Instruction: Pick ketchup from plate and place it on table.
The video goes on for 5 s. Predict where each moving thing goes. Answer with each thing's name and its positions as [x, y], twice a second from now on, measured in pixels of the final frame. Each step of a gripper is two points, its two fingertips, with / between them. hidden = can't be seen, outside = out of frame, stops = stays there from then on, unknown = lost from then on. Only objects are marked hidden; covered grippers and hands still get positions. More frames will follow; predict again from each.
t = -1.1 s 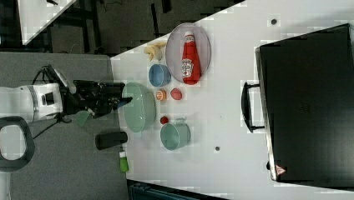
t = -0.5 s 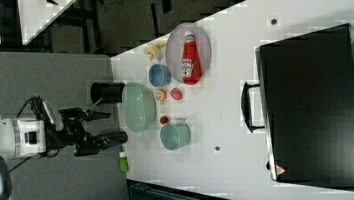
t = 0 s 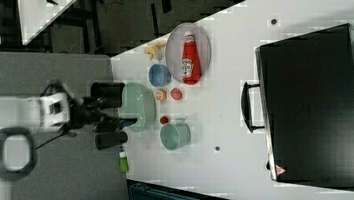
red ketchup bottle: [191, 61] [191, 61] [191, 61] [191, 61] [190, 61] [189, 60] [187, 60] [171, 59] [155, 58] [149, 76] [164, 96]
robot gripper: [137, 120]/[122, 103] [156, 106]/[145, 98] [174, 93]/[168, 92] [185, 78]/[179, 78] [193, 70]/[187, 71] [198, 70]/[191, 70] [201, 69]/[193, 70] [185, 70]/[177, 71] [169, 71]/[160, 72] [165, 91]/[155, 94] [179, 113]/[168, 116]

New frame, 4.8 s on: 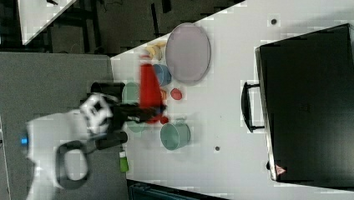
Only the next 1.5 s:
red ketchup bottle: [149, 91] [186, 104] [210, 110] [215, 107]
robot gripper: [166, 108]/[155, 113] [198, 120]/[189, 121] [215, 124]/[204, 122] [207, 119]/[191, 112]

